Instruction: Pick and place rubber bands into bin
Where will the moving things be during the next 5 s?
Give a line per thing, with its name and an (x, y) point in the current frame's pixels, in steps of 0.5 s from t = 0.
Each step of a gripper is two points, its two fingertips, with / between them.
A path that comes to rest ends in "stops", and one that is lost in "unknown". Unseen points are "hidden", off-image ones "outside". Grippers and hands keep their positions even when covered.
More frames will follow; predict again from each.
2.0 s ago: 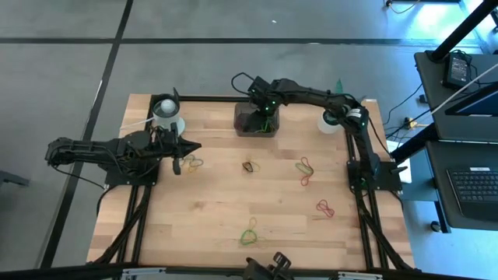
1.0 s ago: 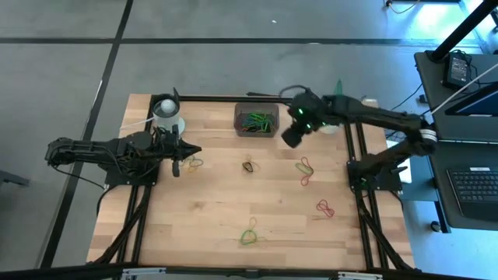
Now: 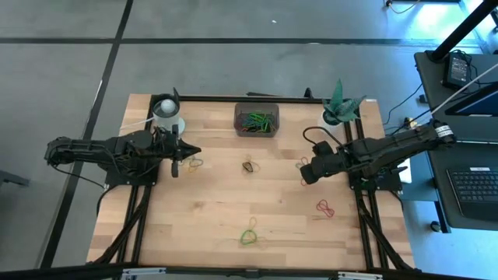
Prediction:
robot's left gripper: (201, 150)/(201, 150) (192, 157)/(192, 157) (192, 162)/(193, 165) (202, 163)/(203, 166) (202, 165)/(204, 168) (201, 164)/(202, 166) (201, 165)/(201, 165) (204, 156)/(204, 156) (203, 156)/(205, 158) (201, 162)/(204, 165) (198, 164)/(200, 166)
robot's right gripper: (311, 171)/(311, 171) (310, 165)/(311, 165) (310, 165)/(310, 165) (310, 165)/(310, 165) (310, 165)/(310, 165) (309, 165)/(309, 164) (309, 165)/(309, 164) (308, 165)/(308, 164) (306, 165)/(307, 165) stops

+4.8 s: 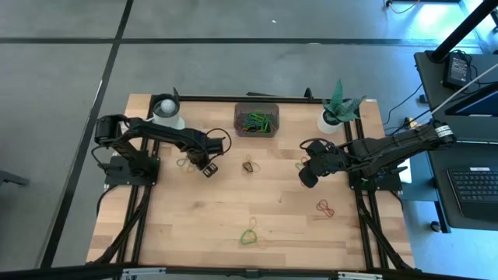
gray rubber band: (189, 161) (189, 161) (207, 155) (225, 149) hidden hidden hidden hidden hidden hidden (251, 122)
robot's left gripper: (200, 163)/(203, 165) (199, 165)/(199, 166) (199, 159)/(199, 159) (217, 139)/(218, 139) (242, 103)/(242, 103) (252, 110)/(252, 110) (250, 120)/(251, 121) (248, 118)/(249, 123) (254, 128)/(255, 131) (243, 145)/(243, 146) (218, 165)/(218, 165)
robot's right gripper: (304, 165)/(304, 165) (304, 165)/(304, 165) (304, 165)/(304, 164) (304, 164)/(304, 164) (301, 164)/(301, 164) (299, 157)/(299, 157) (300, 153)/(300, 153) (300, 152)/(300, 152) (300, 152)/(300, 152) (300, 152)/(300, 152) (286, 155)/(286, 155)

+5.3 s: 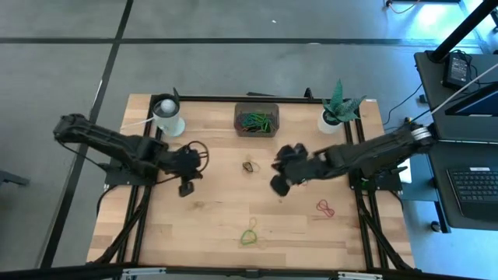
robot's left gripper: (202, 176)/(202, 176) (191, 187)/(191, 187) stops
robot's right gripper: (272, 167)/(272, 167) (259, 209)/(259, 209) (253, 244)/(255, 242) (252, 244)/(255, 241) (248, 239)/(251, 236) (249, 240)/(252, 237) (250, 241)/(251, 241) (247, 235)/(247, 235) (247, 228)/(248, 227) stops

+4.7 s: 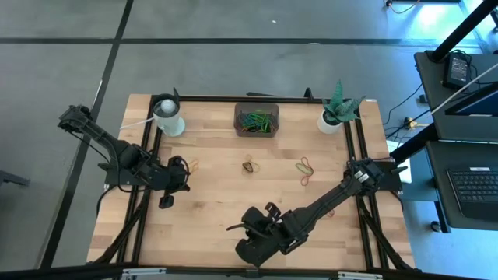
robot's right gripper: (246, 228)/(246, 228) (245, 226)/(245, 225) (244, 224)/(244, 224) (244, 224)/(244, 224) (243, 223)/(244, 222) (243, 223)/(243, 223) (226, 230)/(227, 225) (231, 236)/(231, 232) (227, 234)/(227, 234) (228, 235)/(228, 231) (232, 232)/(232, 231)

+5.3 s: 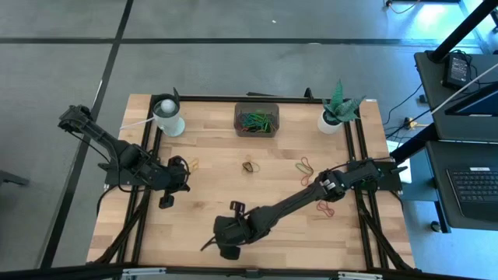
robot's left gripper: (189, 190)/(189, 190) (189, 190)/(189, 190) (189, 190)/(189, 190) (196, 184)/(196, 184) (204, 158)/(204, 158) (203, 145)/(203, 145) (202, 140)/(202, 140) (202, 140)/(202, 140) (202, 140)/(202, 140) (203, 145)/(203, 145) (203, 145)/(203, 145)
robot's right gripper: (224, 230)/(224, 230) (232, 213)/(232, 213) (237, 201)/(237, 201) (252, 165)/(252, 165) (255, 117)/(255, 117) (253, 113)/(253, 113) (256, 127)/(257, 126) (257, 122)/(258, 117) (256, 119)/(258, 114) (254, 115)/(259, 110) (261, 114)/(265, 111)

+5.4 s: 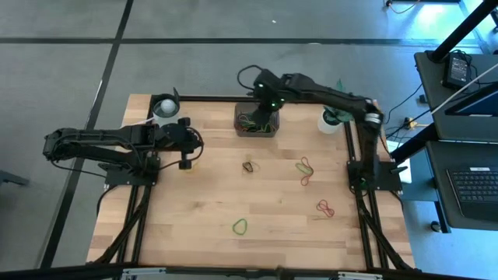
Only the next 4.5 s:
robot's left gripper: (204, 144)/(204, 144) (222, 145)/(222, 145) (247, 153)/(247, 153) (252, 161)/(251, 166) (246, 160)/(246, 164) (246, 161)/(245, 165) (245, 165)/(245, 166) (247, 154)/(247, 154) (251, 114)/(251, 115) (251, 117)/(251, 117)
robot's right gripper: (260, 111)/(261, 110) (286, 138)/(286, 137) (308, 153)/(308, 153) stops

